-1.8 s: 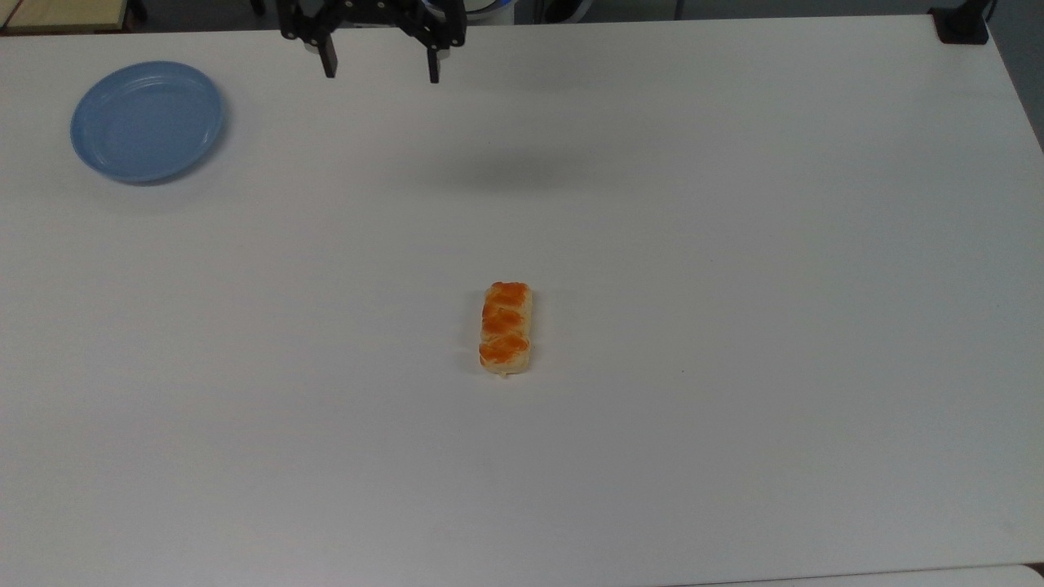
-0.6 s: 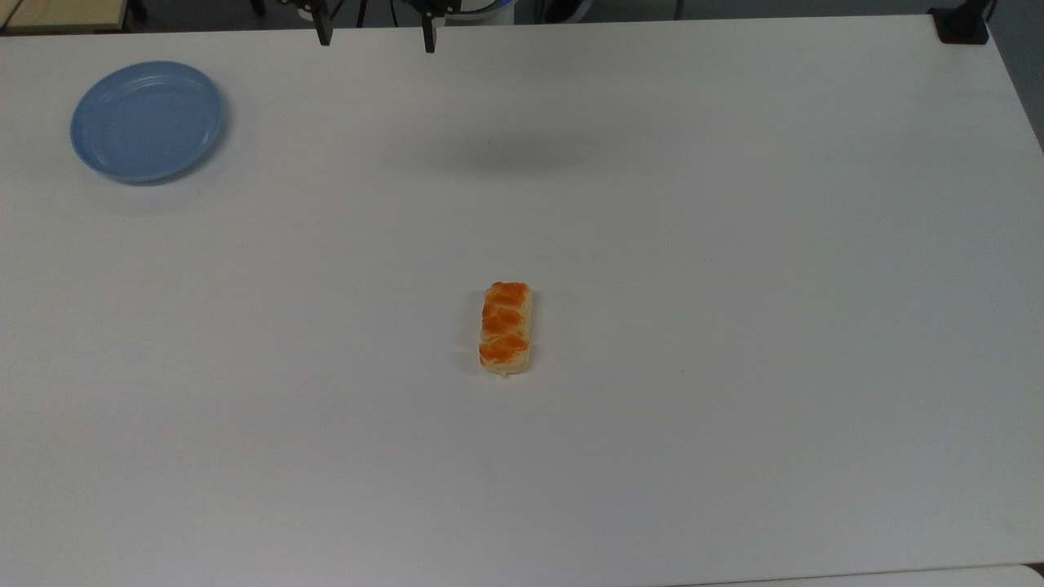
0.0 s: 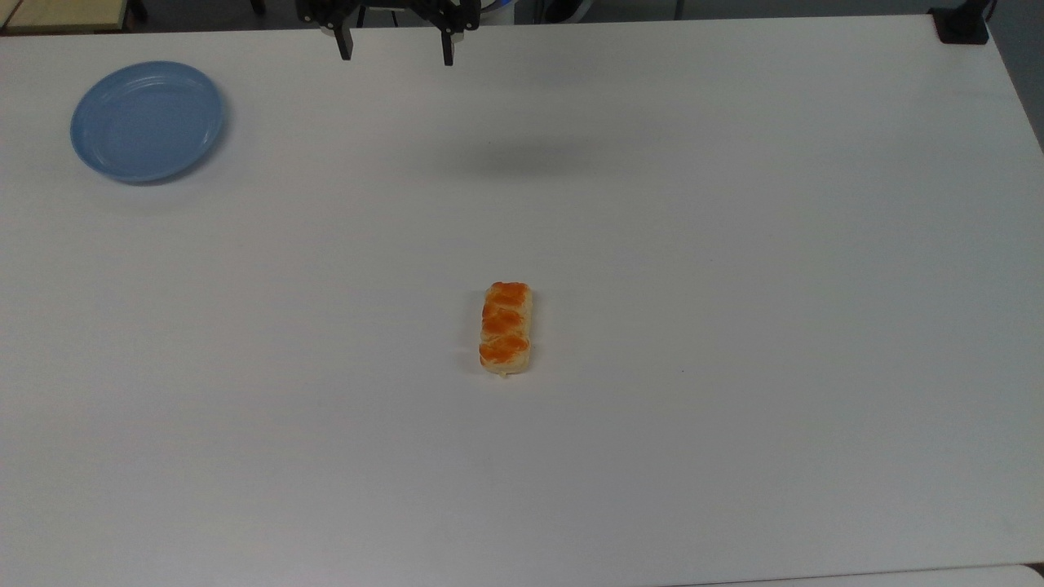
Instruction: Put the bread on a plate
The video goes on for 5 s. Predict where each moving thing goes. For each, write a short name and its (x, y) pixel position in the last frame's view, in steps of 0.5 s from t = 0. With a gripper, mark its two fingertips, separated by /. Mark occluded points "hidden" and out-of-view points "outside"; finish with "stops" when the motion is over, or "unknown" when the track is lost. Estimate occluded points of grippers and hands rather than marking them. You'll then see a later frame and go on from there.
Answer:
golden bread roll: (506, 328) (506, 328) (506, 328) (506, 328) (506, 328) (506, 328) (506, 328) (510, 330) (501, 323) (448, 270) (330, 139)
black two-finger gripper: (346, 59)/(449, 64) (359, 80)/(459, 85) (393, 131)/(488, 133) (439, 210)/(527, 212) (464, 272)/(546, 279) (468, 300)/(548, 310) (468, 307)/(543, 320) (482, 312)/(541, 322) (480, 306)/(530, 316) (427, 252)/(481, 266) (309, 119)/(368, 135)

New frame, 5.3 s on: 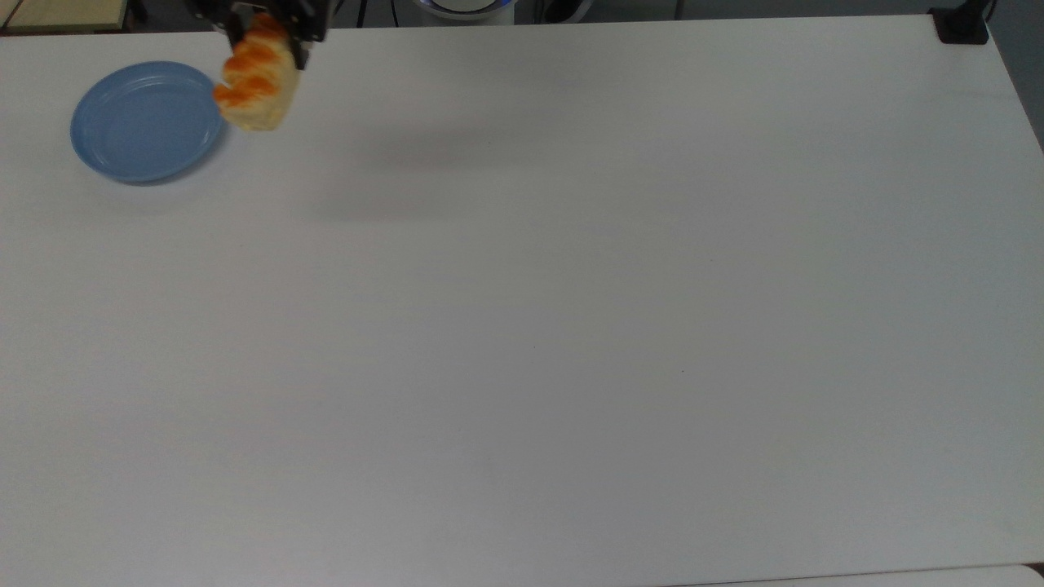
golden bread roll: (259, 72) (138, 53) (109, 88) (105, 94) (118, 114) (132, 122) stops
black two-finger gripper: (238, 51)/(300, 67) (115, 29)/(174, 42) (91, 65)/(143, 80) (87, 74)/(135, 86) (100, 93)/(146, 105) (93, 100)/(158, 108) (92, 84)/(167, 93) (154, 77)/(236, 95) (246, 83)/(342, 102) (296, 84)/(401, 94) (300, 85)/(405, 94)

